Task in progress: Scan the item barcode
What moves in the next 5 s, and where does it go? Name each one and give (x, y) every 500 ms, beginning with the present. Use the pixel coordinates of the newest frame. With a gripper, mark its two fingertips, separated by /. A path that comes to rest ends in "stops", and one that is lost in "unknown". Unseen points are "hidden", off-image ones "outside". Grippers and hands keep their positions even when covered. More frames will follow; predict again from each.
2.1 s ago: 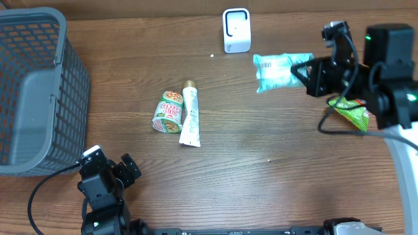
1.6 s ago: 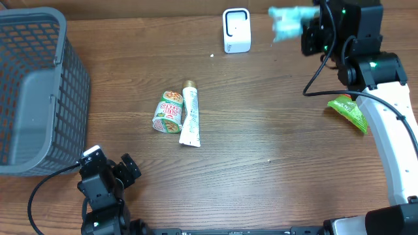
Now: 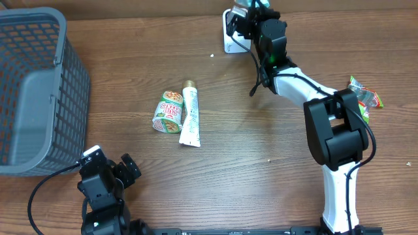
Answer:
teal wipes packet: (251, 3) (247, 10) (246, 14) (239, 23) (247, 33) (299, 43) (329, 66) (330, 79) stops
robot's right gripper: (255, 4)/(255, 3) (249, 11)/(249, 10) (248, 13)/(248, 12) (239, 15)/(239, 15) (249, 22)/(249, 21) (318, 50)/(319, 50) (336, 70)/(336, 70) (339, 75)/(364, 91) (274, 47)/(295, 54) (203, 92)/(221, 90) (187, 108)/(205, 106)

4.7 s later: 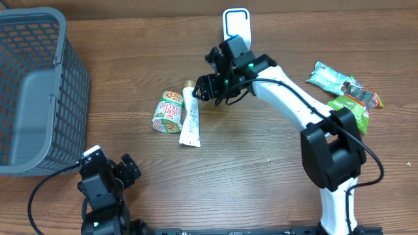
white tube with gold cap: (190, 115) (190, 115) (197, 114) (227, 107) (240, 104) (239, 105) (237, 107) stops
robot's right gripper: (194, 95)/(212, 93) (185, 114)/(202, 113) (197, 115)/(201, 115) (232, 96)/(237, 94) (239, 112)/(253, 106) (247, 85)/(247, 85) (237, 99)/(237, 99) (233, 106)/(234, 106) (223, 112)/(227, 112) (216, 123)/(221, 123) (237, 97)/(241, 97)

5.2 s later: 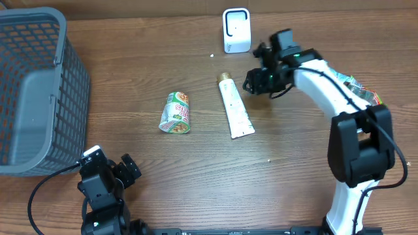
white tube with gold cap: (235, 107) (235, 107) (221, 106) (213, 102) (224, 106) (234, 92) (246, 87) (254, 86) (256, 86) (259, 86) (260, 71)
robot's right gripper: (243, 88)/(256, 87) (229, 104)/(242, 103) (220, 110)/(226, 111) (216, 104)/(218, 105) (224, 107)/(225, 107) (239, 94)/(239, 94) (245, 91)/(246, 91) (256, 97)/(256, 97) (259, 98)/(259, 97) (262, 94)/(262, 94) (260, 80)/(260, 80)

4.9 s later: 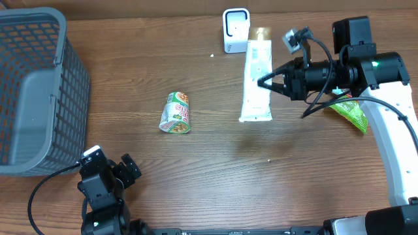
white tube with gold cap: (257, 76) (268, 56) (269, 20) (259, 10) (252, 15) (252, 19) (269, 28) (309, 36) (341, 61) (361, 80) (362, 83)
robot's right gripper: (260, 82)/(260, 82) (271, 59)/(271, 59) (271, 19)/(271, 19) (260, 20)/(260, 20) (255, 20)/(255, 20) (258, 19)/(258, 19) (256, 43)/(256, 43) (306, 36)/(306, 36) (357, 66)/(358, 66) (354, 76)/(363, 90) (345, 48)/(360, 62)

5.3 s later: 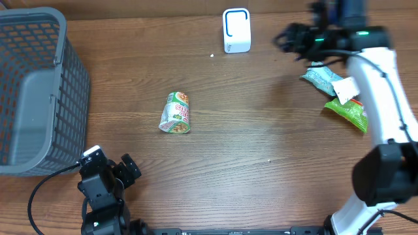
cup noodles container: (175, 114) (175, 114) (175, 114) (187, 111) (208, 107) (228, 103) (239, 101) (243, 101) (233, 108) (226, 114) (235, 112)
robot's right gripper: (272, 42)/(291, 48) (204, 68)/(222, 67) (175, 96)/(198, 93) (173, 107)/(196, 105) (194, 108)/(215, 107) (226, 103)/(246, 100) (233, 90)/(254, 83) (235, 97)/(253, 91) (216, 102)/(233, 94) (208, 109)/(227, 102) (208, 98)/(229, 90)

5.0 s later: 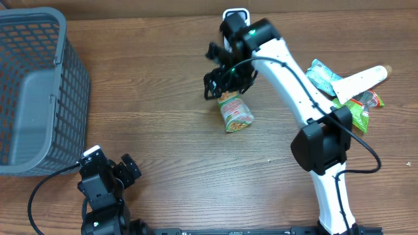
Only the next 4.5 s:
cup noodles container: (235, 112) (235, 112) (235, 112) (236, 111) (237, 115) (244, 106) (248, 90) (250, 94) (252, 104) (254, 113)
robot's right gripper: (208, 98)/(229, 90) (235, 83)/(258, 76) (216, 110)/(237, 92) (224, 112)/(245, 96) (228, 117)/(245, 102) (231, 105)/(250, 99) (244, 82)/(253, 85) (242, 85)/(252, 85) (231, 110)/(246, 106) (243, 109)/(262, 102)

